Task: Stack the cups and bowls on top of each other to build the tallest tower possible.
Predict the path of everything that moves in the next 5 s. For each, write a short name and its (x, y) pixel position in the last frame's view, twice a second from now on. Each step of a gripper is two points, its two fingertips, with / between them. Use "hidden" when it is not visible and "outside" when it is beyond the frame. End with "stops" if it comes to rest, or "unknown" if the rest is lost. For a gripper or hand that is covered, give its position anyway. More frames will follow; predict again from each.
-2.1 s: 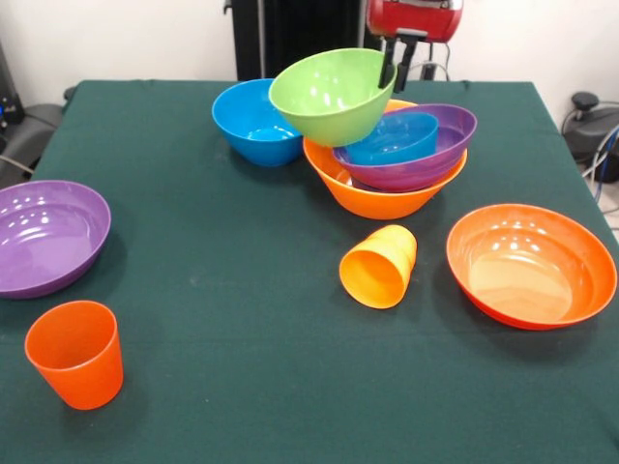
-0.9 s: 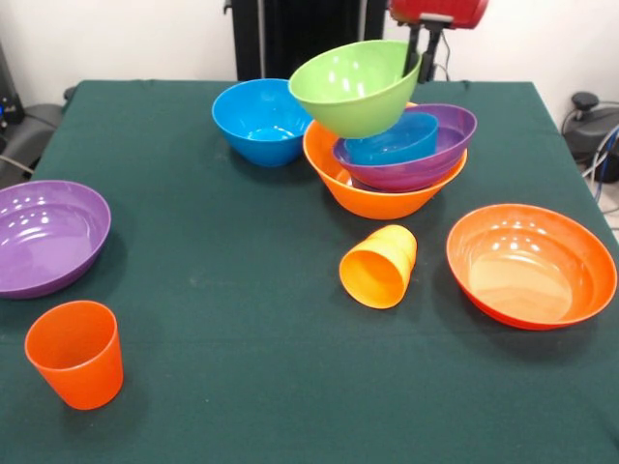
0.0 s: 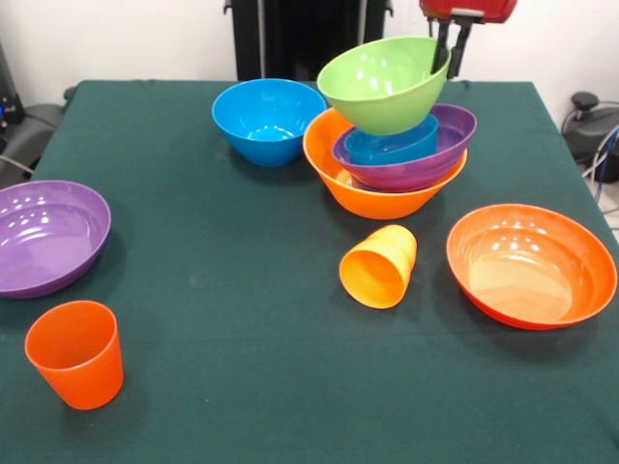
green bowl: (384, 85) (392, 90) (390, 94) (389, 94) (392, 95) (387, 96) stops
gripper: (448, 77)/(448, 77) (455, 83)/(455, 83) (447, 87)/(446, 87) (459, 89)/(428, 85) (454, 91)/(423, 87) (451, 81)/(418, 76) (456, 48)/(420, 41) (474, 26)/(436, 19) (447, 25)/(408, 18) (382, 34)/(344, 25) (345, 40)/(309, 30)

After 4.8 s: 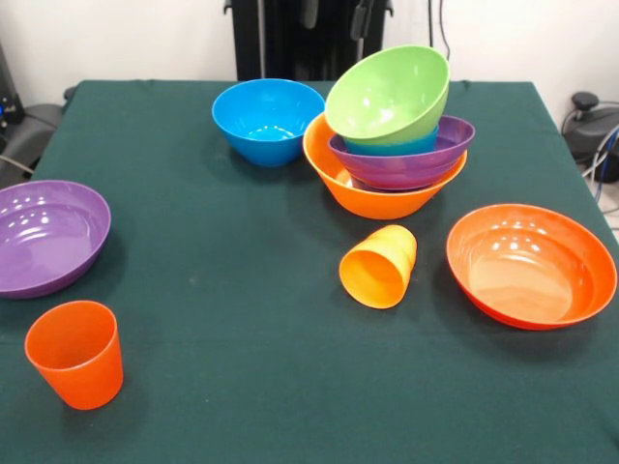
gripper: (357, 38)/(320, 28) (326, 42)/(290, 33) (253, 47)/(219, 37) (218, 60)/(185, 51) (236, 79)/(203, 73) (247, 93)/(214, 89) (252, 102)/(220, 99) (256, 106)/(226, 104) (258, 106)/(227, 105) (246, 84)/(211, 81) (239, 73)/(202, 70)

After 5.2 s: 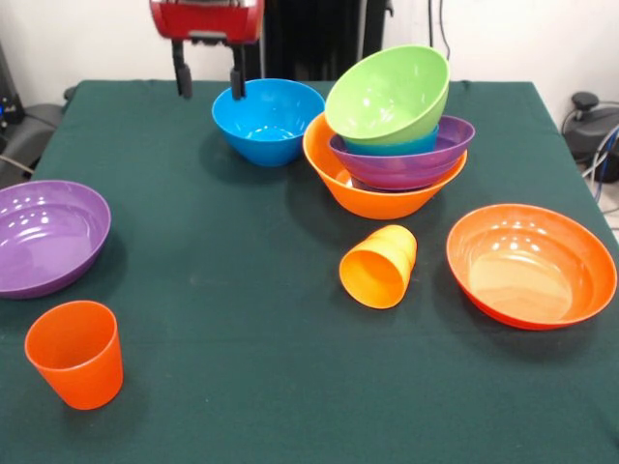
gripper: (236, 99)/(197, 98) (229, 147)/(190, 148) (218, 170)/(178, 170) (210, 188)/(169, 187) (205, 210)/(160, 209) (196, 214)/(149, 213) (178, 219)/(129, 218) (173, 244)/(121, 243) (164, 276)/(111, 278) (159, 299)/(106, 303) (147, 302)/(92, 306)

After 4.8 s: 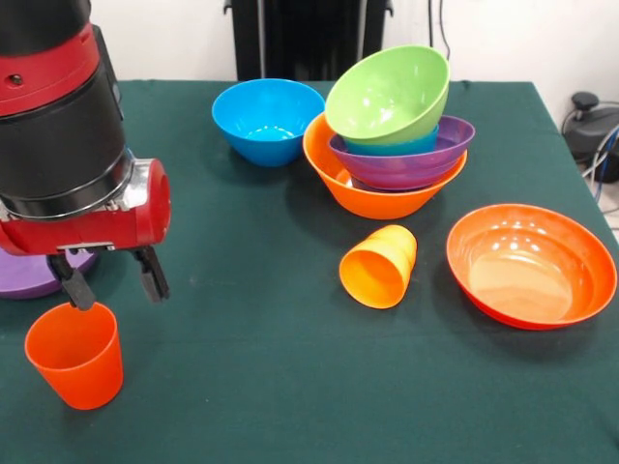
gripper: (156, 301)/(102, 306) (139, 303)/(84, 307) (128, 303)/(73, 307) (121, 301)/(68, 306) (143, 302)/(92, 309) (167, 302)/(119, 309) (178, 292)/(132, 301) (170, 285)/(123, 295) (147, 287)/(99, 296) (131, 287)/(82, 299) (125, 291)/(79, 303)

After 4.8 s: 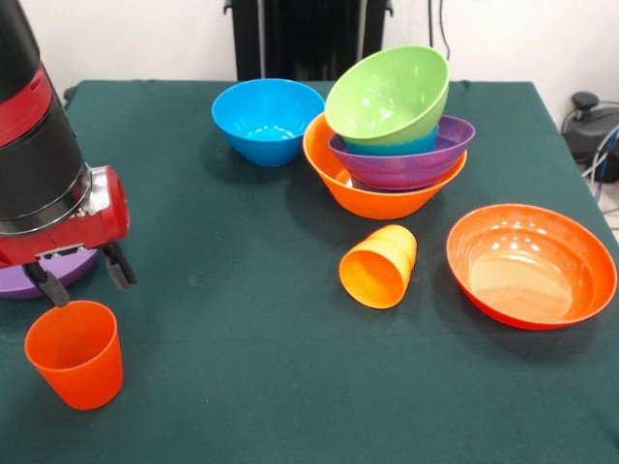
red-orange cup: (76, 354) (76, 354) (75, 354) (73, 353) (63, 350) (38, 347) (23, 348) (25, 349) (58, 301) (82, 216) (98, 115)
gripper: (125, 288)/(77, 301) (135, 297)/(90, 309) (132, 323)/(88, 334) (124, 331)/(81, 342) (117, 334)/(75, 345) (91, 336)/(73, 341) (67, 344)/(67, 344) (68, 344)/(68, 344) (110, 295)/(110, 295) (134, 212)/(134, 212) (147, 129)/(147, 129)

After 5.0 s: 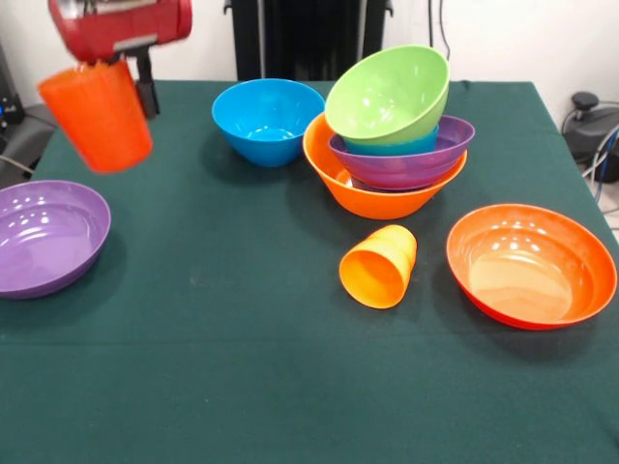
red-orange cup: (98, 115) (119, 63) (147, 74) (184, 79) (219, 70) (256, 70) (263, 65) (274, 59) (292, 58) (309, 61) (334, 59)
gripper: (146, 133)/(146, 133) (167, 70)/(167, 70) (189, 79)/(189, 79) (218, 88)/(218, 88) (252, 77)/(252, 77) (287, 78)/(287, 78) (297, 78)/(297, 78) (301, 70)/(301, 70) (322, 67)/(322, 67) (336, 73)/(336, 73) (359, 69)/(359, 69)

